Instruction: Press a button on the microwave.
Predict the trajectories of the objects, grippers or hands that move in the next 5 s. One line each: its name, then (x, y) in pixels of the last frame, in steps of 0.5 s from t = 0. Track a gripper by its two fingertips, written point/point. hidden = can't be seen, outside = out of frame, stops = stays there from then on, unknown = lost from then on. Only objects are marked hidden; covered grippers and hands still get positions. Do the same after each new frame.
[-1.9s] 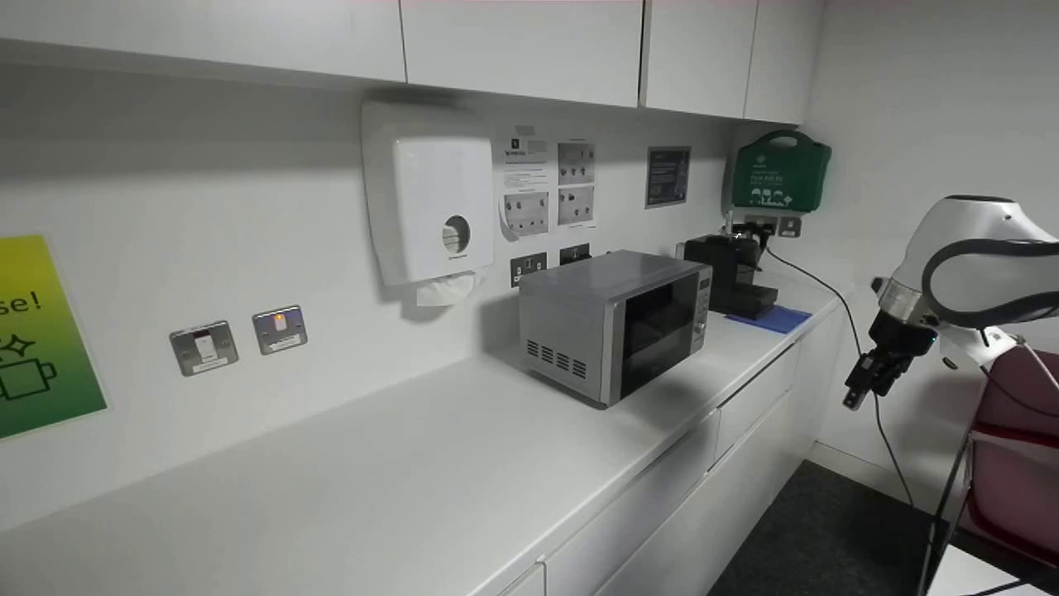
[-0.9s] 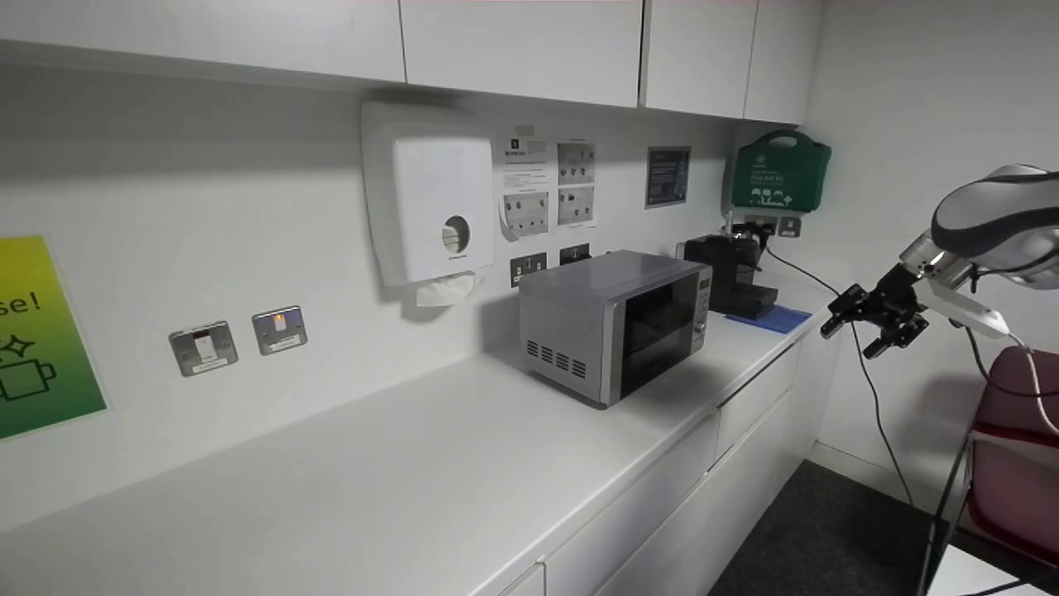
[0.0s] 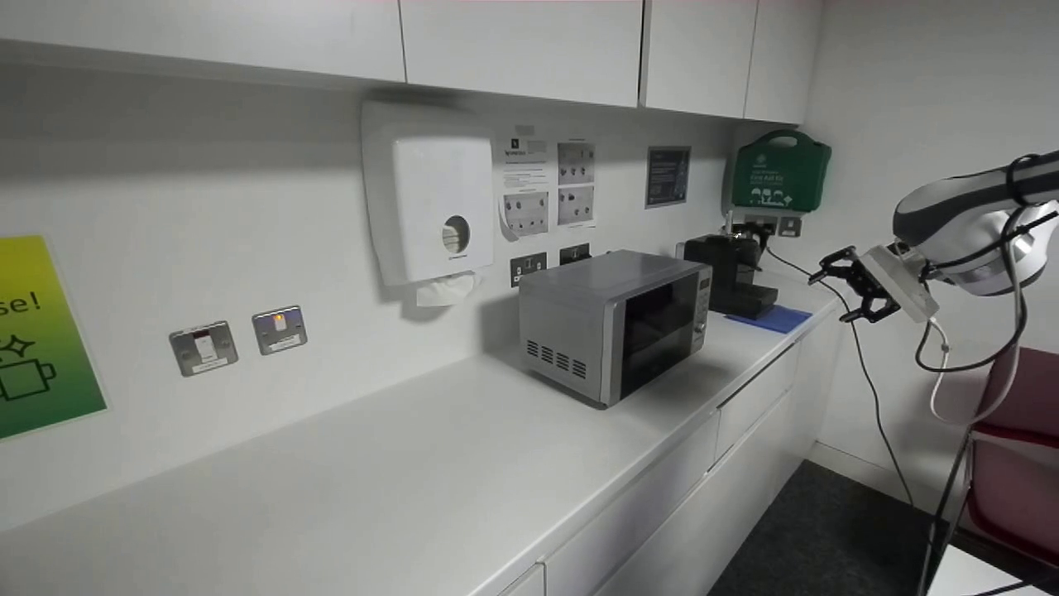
gripper: (840, 317)/(811, 284) (837, 297)/(817, 260) (836, 298)/(817, 261) (833, 302)/(813, 266) (811, 300)/(793, 266) (769, 277)/(754, 246) (736, 261)/(730, 248) (736, 261)/(736, 261) (734, 272)/(734, 272) (721, 281)/(721, 281) (708, 291)/(708, 291)

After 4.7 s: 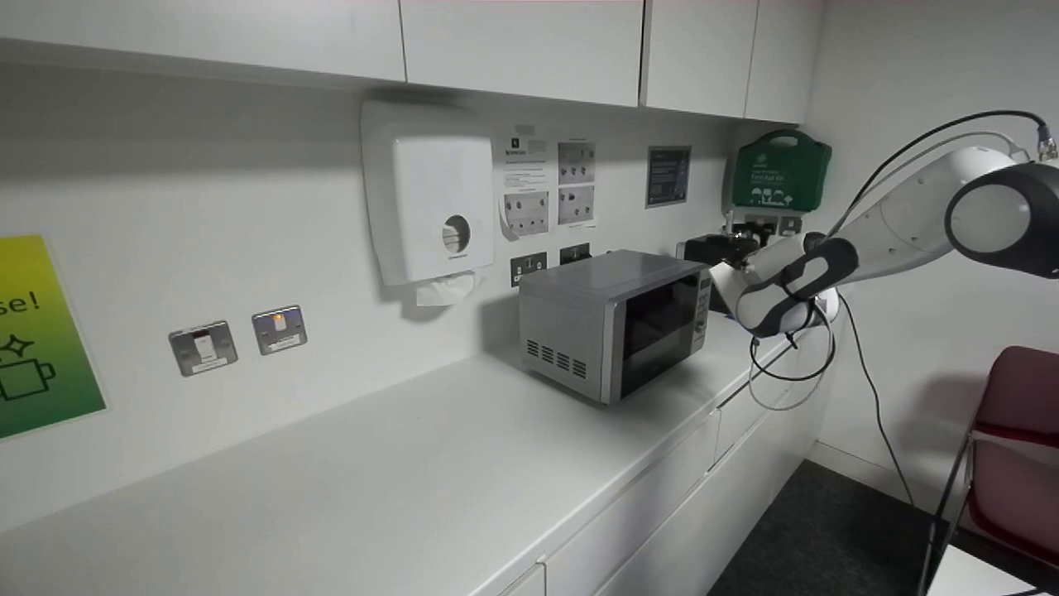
gripper: (714, 287)/(714, 287) (705, 294)/(705, 294) (707, 298)/(707, 298) (709, 304)/(709, 304) stops

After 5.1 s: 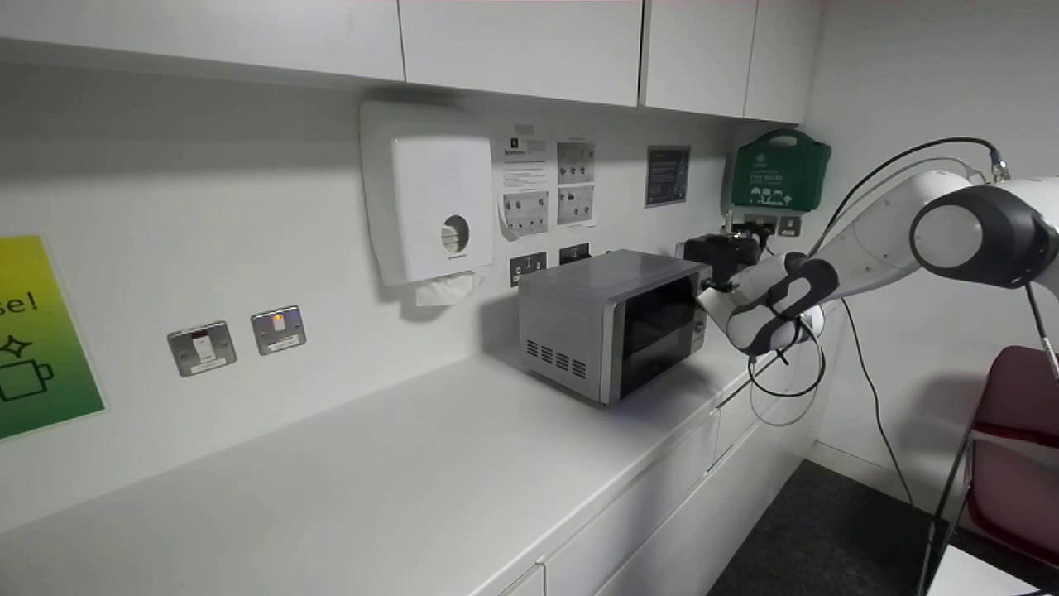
gripper: (702, 307)/(702, 307) (702, 307)/(702, 307) (702, 307)/(702, 307) (702, 307)/(702, 307) (701, 308)/(701, 308) (701, 308)/(701, 308) (704, 310)/(704, 310) (736, 322)/(736, 322) (801, 332)/(801, 332) (834, 331)/(834, 331) (824, 343)/(824, 343)

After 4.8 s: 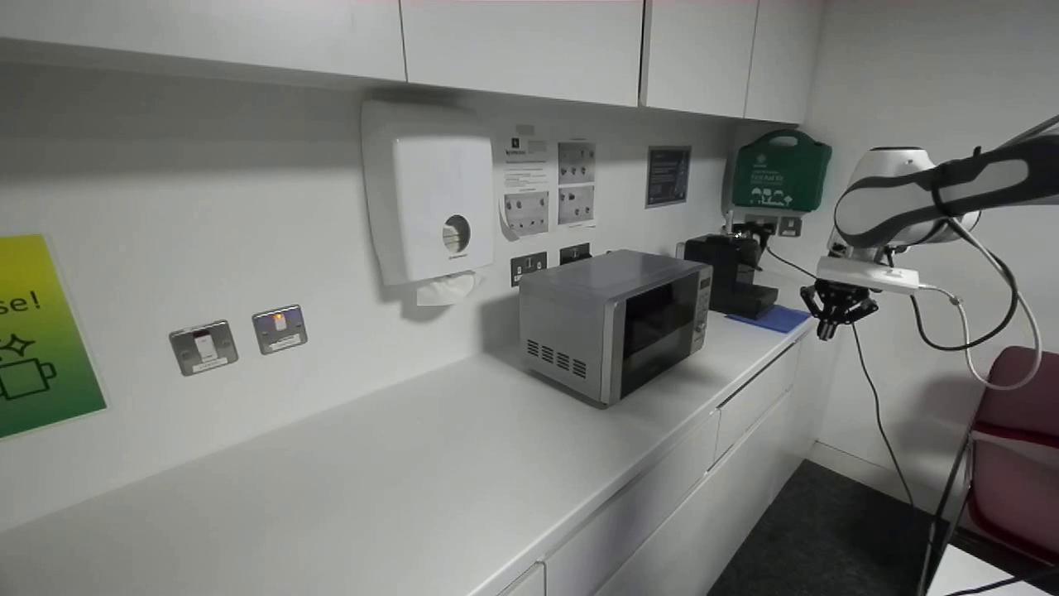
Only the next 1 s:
gripper: (822, 338)/(822, 338) (829, 346)/(829, 346) (844, 346)/(830, 345)

